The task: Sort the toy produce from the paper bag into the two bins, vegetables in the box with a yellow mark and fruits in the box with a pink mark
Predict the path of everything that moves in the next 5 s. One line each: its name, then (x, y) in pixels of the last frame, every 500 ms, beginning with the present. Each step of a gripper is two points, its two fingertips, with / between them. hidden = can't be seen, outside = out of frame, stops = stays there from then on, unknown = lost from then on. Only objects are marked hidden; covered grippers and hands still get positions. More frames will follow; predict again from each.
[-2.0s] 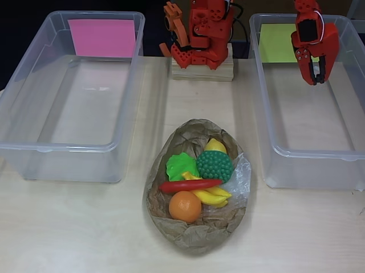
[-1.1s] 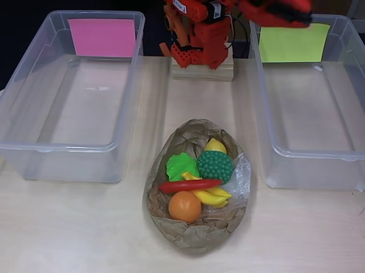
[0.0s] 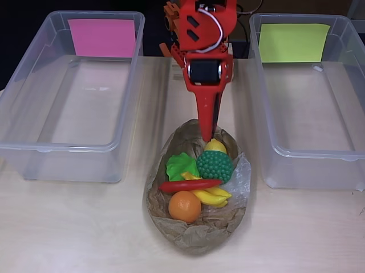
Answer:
red toy chili pepper: (190, 185) (190, 184) (190, 179) (210, 156) (326, 68) (314, 59) (301, 92) stops
gripper: (207, 137)/(207, 137) (205, 173)/(202, 190) (206, 185)/(205, 187) (227, 162)/(227, 164) (341, 73)/(342, 74) (334, 47)/(332, 48) (328, 67)/(310, 81) (363, 89)/outside (220, 180)/(221, 204) (191, 184)/(188, 213) (186, 204)/(184, 219)

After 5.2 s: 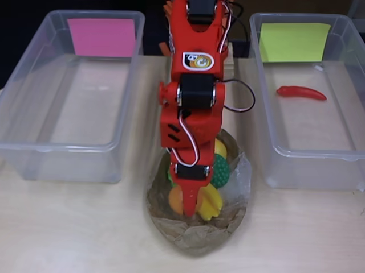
toy orange: (185, 200) (194, 100) (138, 75) (90, 57) (78, 68) (66, 79) (63, 82) stops
yellow toy banana bunch: (203, 197) (202, 197) (202, 197) (202, 197) (202, 197) (202, 197) (202, 197) (202, 197) (201, 198) (201, 197) (194, 156)
gripper: (189, 195)/(187, 207) (207, 112)/(203, 117) (100, 47)/(86, 45) (101, 60)/(86, 59) (100, 56)/(75, 54) (99, 48)/(66, 45) (154, 61)/(124, 58) (220, 157)/(203, 173) (228, 186)/(202, 199) (214, 197)/(207, 201) (218, 174)/(216, 175)

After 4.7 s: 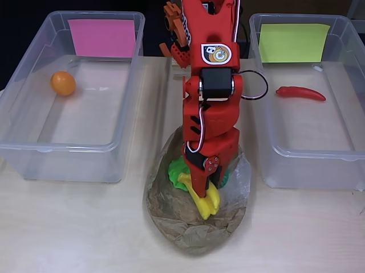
yellow toy banana bunch: (201, 195) (189, 130) (111, 56) (99, 57) (102, 60) stops
yellow toy lemon: hidden (215, 151) (215, 151) (215, 151) (215, 151) (215, 151) (216, 153) (218, 157) (221, 162) (231, 178) (238, 176)
dark green bumpy toy vegetable: (210, 172) (210, 172) (210, 172) (210, 172) (210, 172) (210, 172) (211, 173) (213, 175) (215, 179) (217, 187) (218, 193)
gripper: (211, 192)/(209, 193) (200, 132)/(199, 133) (117, 46)/(114, 45) (108, 44)/(100, 39) (110, 46)/(84, 31) (147, 67)/(122, 59) (206, 146)/(185, 156) (213, 144)/(189, 168) (216, 156)/(195, 183) (217, 170)/(205, 187) (209, 173)/(202, 181)

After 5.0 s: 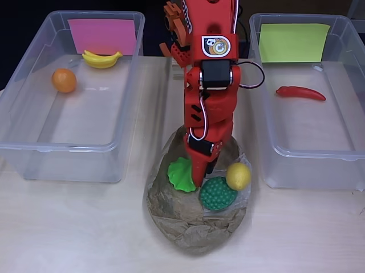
yellow toy lemon: (238, 176) (221, 169) (204, 162) (195, 158) (195, 159) (193, 151) (190, 139) (166, 124) (113, 105) (121, 90) (126, 86)
gripper: (209, 173)/(202, 181) (197, 151)/(175, 170) (206, 119)/(181, 136) (210, 143)/(191, 165) (210, 153)/(179, 158) (216, 165)/(193, 166) (210, 152)/(194, 156) (148, 115)/(128, 118) (107, 92)/(78, 85) (98, 91)/(48, 78) (178, 142)/(150, 153)

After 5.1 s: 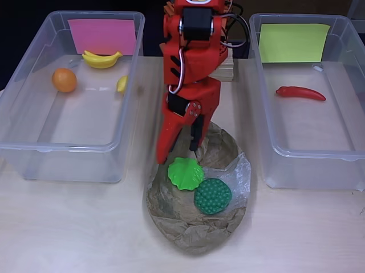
light green toy lettuce: (185, 173) (186, 173) (185, 173) (189, 172) (194, 167) (210, 134) (273, 76) (314, 51) (302, 69) (296, 77) (294, 77)
gripper: (190, 149)/(164, 162) (208, 163)/(177, 182) (201, 166)/(158, 183) (207, 163)/(175, 177) (208, 163)/(183, 176) (212, 139)/(188, 156) (279, 65)/(253, 77) (324, 41)/(301, 54) (325, 47)/(299, 65) (324, 43)/(295, 65) (333, 80)/(327, 99)

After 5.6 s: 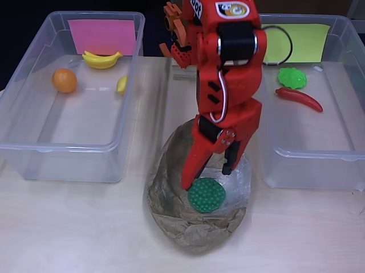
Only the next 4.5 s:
dark green bumpy toy vegetable: (206, 195) (202, 194) (204, 193) (216, 148) (229, 103) (293, 93) (348, 134) (330, 133) stops
gripper: (230, 171)/(196, 187) (218, 177)/(176, 195) (231, 186)/(200, 206) (225, 177)/(206, 192) (224, 122)/(204, 136) (334, 57)/(316, 72) (319, 71)/(294, 85) (264, 61)/(237, 49) (193, 86)/(170, 69) (185, 105)/(185, 104)

